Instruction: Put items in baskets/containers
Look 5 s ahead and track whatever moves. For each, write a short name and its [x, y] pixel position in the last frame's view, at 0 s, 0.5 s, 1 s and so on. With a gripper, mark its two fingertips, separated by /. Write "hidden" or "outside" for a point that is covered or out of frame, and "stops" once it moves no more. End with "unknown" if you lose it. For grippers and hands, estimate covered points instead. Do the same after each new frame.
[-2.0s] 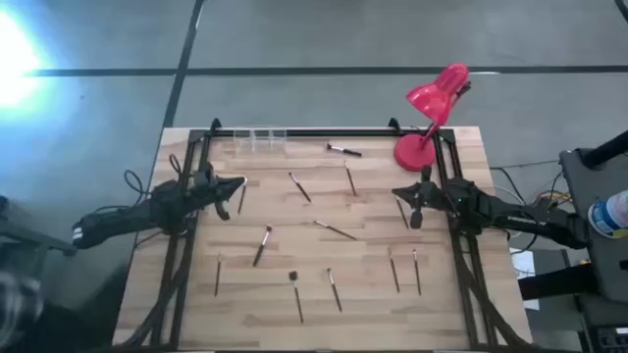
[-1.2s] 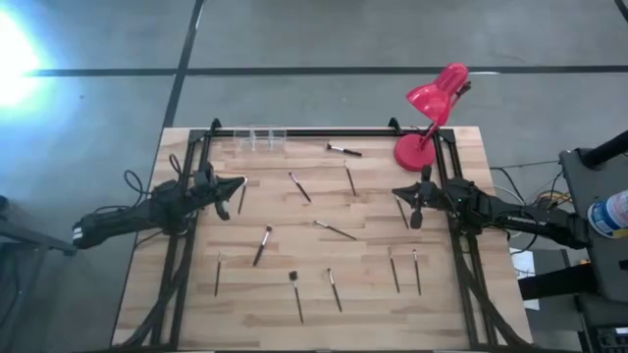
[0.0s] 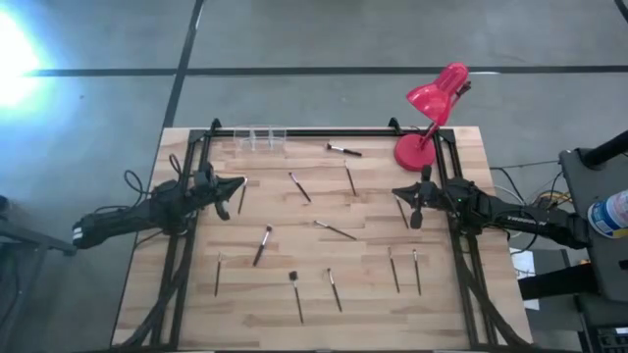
thin black makeup brush: [401, 211] [401, 211] [401, 211] [401, 211] [401, 211] [401, 211] [401, 211] [402, 210] [401, 210] [392, 208] [371, 199]
robot's left gripper: [244, 181]/[244, 181] [244, 181]/[244, 181] [244, 181]/[245, 181] [244, 181]/[244, 181] [244, 181]/[244, 181] [242, 177]/[242, 177] [249, 188]/[249, 188] [251, 196]/[251, 196] [252, 198]/[252, 198] [251, 192]/[251, 192] [252, 201]/[252, 201]
robot's right gripper: [392, 192]/[392, 192] [392, 192]/[392, 192] [392, 189]/[392, 189] [392, 187]/[392, 186] [389, 185]/[389, 185] [386, 190]/[386, 190] [393, 197]/[397, 194] [393, 194]/[396, 193] [392, 194]/[392, 194] [380, 191]/[380, 191] [359, 184]/[359, 184]

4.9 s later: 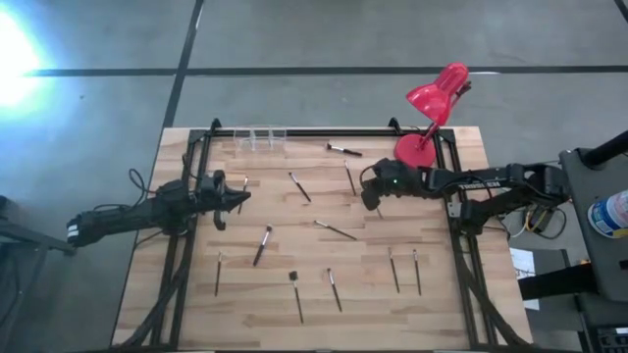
thin black makeup brush: [375, 200] [356, 195] [349, 196] [344, 206] [342, 217] [342, 221] [338, 224] [329, 211] [301, 151] [263, 111] [243, 107]
robot's left gripper: [252, 198]/[252, 198] [258, 208]/[258, 208] [283, 217]/[283, 217] [320, 216]/[320, 218] [333, 219]/[332, 227] [341, 219]/[341, 227] [345, 220]/[345, 225] [339, 211]/[339, 212] [305, 134]/[305, 134] [268, 100]/[269, 101] [243, 100]/[243, 100]
robot's right gripper: [362, 184]/[362, 184] [352, 188]/[352, 188] [346, 190]/[346, 190] [343, 203]/[343, 203] [343, 216]/[343, 216] [344, 218]/[344, 217] [335, 221]/[335, 221] [340, 210]/[340, 208] [355, 178]/[355, 178] [360, 151]/[360, 151] [365, 138]/[365, 138]

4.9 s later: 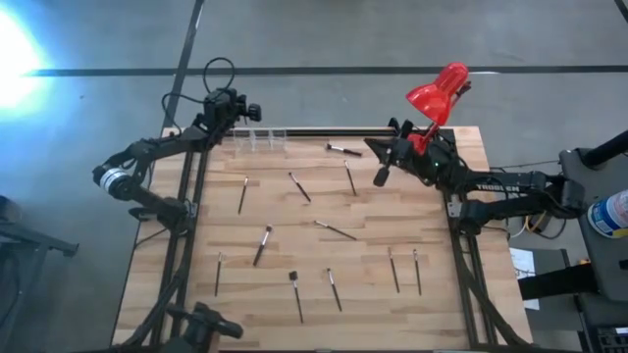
thin black makeup brush: [243, 105] [243, 116] [242, 126] [245, 132] stops
robot's left gripper: [243, 98]/[244, 98] [241, 111]/[241, 111] [241, 120]/[241, 120] [241, 119]/[245, 119] [255, 120]/[255, 120] [282, 170]/[282, 170] [284, 208]/[284, 208] [245, 246]/[245, 246] [220, 251]/[224, 252] stops
robot's right gripper: [365, 139]/[365, 139] [365, 138]/[365, 138] [365, 138]/[365, 137] [365, 137]/[366, 137] [365, 139]/[365, 139] [355, 163]/[355, 163] [352, 197]/[352, 197] [348, 213]/[348, 213] [344, 226]/[344, 226] stops

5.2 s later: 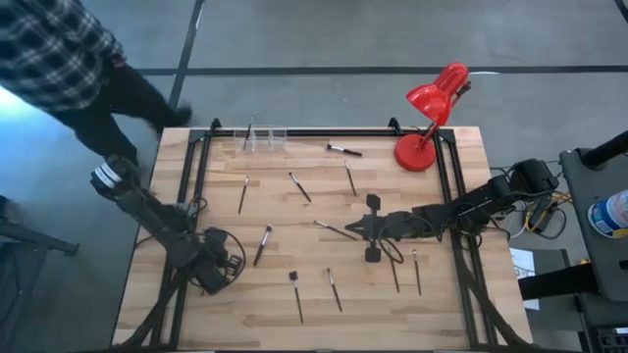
thin black makeup brush: [219, 274] [246, 258] [284, 203] [256, 139] [244, 110] [243, 118] [244, 126] [246, 128] stops
robot's left gripper: [225, 255]/[225, 255] [257, 237]/[257, 237] [290, 193]/[290, 193] [258, 122]/[258, 122] [248, 104]/[248, 104] [246, 108]/[246, 108] [245, 110]/[245, 110] [243, 115]/[245, 115] [242, 113]/[243, 114] [274, 169]/[274, 169] [279, 188]/[279, 188]
robot's right gripper: [345, 228]/[345, 228] [344, 229]/[344, 228] [344, 228]/[344, 228] [341, 207]/[341, 207] [341, 182]/[341, 182] [341, 182]/[341, 182] [342, 180]/[342, 180] [343, 179]/[344, 178] [343, 179]/[343, 178] [348, 195]/[348, 195] [368, 228]/[368, 228]

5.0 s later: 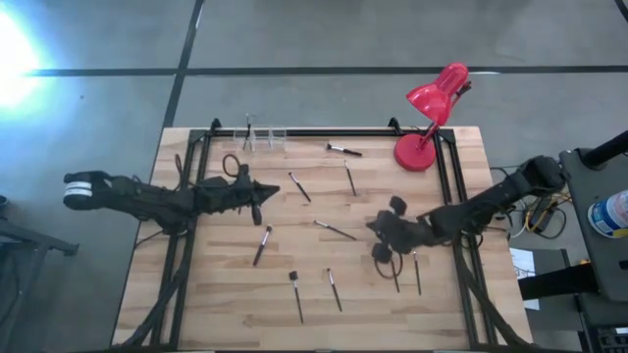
thin black makeup brush: [394, 271] [394, 271] [394, 271] [394, 271] [392, 269] [378, 255] [349, 244] [315, 242] [301, 242] [300, 242] [294, 220]
robot's left gripper: [279, 188]/[279, 188] [283, 194]/[283, 194] [285, 194]/[285, 194] [288, 197]/[288, 197] [288, 197]/[288, 197] [286, 203]/[286, 203] [289, 228]/[289, 228] [291, 236]/[290, 243] [303, 241]/[302, 249] [303, 240]/[302, 244] [298, 220]/[298, 221]
robot's right gripper: [368, 228]/[368, 228] [391, 256]/[392, 255] [389, 252]/[395, 249] [388, 250]/[391, 249] [387, 249]/[387, 249] [378, 243]/[378, 243] [326, 234]/[326, 234] [302, 236]/[302, 236] [296, 237]/[296, 237] [296, 237]/[296, 236] [311, 218]/[313, 214]

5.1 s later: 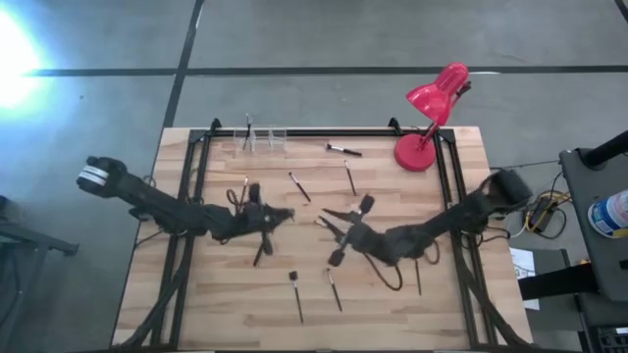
thin black makeup brush: [292, 215] [270, 156] [256, 140] [245, 127] [245, 130] stops
robot's left gripper: [293, 209]/[293, 210] [272, 149]/[272, 150] [245, 111]/[245, 111] [248, 118]/[249, 118] [240, 112]/[245, 114] [243, 124]/[246, 125] [267, 189]/[267, 189] [267, 231]/[267, 231] [267, 241]/[269, 244] [266, 225]/[272, 233] [266, 225]/[273, 232]
robot's right gripper: [321, 214]/[324, 209] [339, 221]/[339, 220] [342, 219]/[342, 219] [341, 219]/[341, 219] [341, 219]/[342, 219] [341, 223]/[341, 223] [339, 229]/[339, 229] [337, 234]/[337, 234] stops

